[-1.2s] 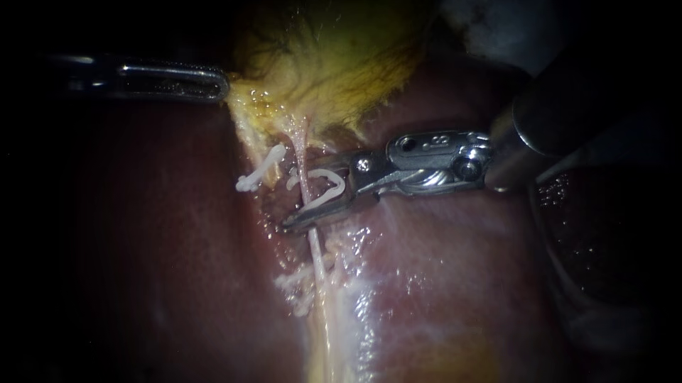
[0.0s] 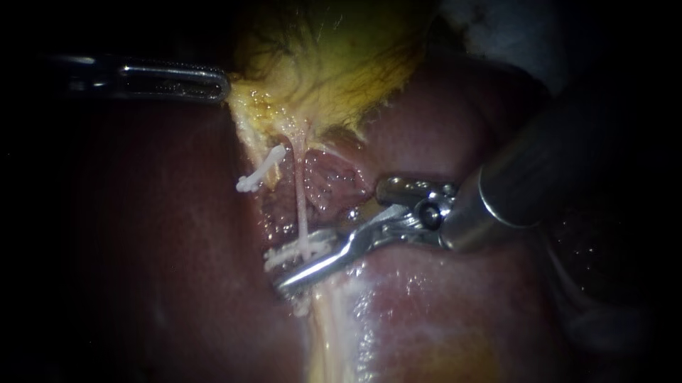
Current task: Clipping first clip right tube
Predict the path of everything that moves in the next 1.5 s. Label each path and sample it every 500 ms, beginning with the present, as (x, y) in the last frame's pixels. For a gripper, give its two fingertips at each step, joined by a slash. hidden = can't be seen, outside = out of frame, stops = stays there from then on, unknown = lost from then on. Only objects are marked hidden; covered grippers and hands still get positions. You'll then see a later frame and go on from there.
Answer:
white surgical clip: (305, 255) (308, 288) (300, 292) (302, 287)
right gripper: (279, 289)/(266, 257) (290, 324)/(272, 296) (272, 318)/(264, 304) (273, 310)/(267, 298)

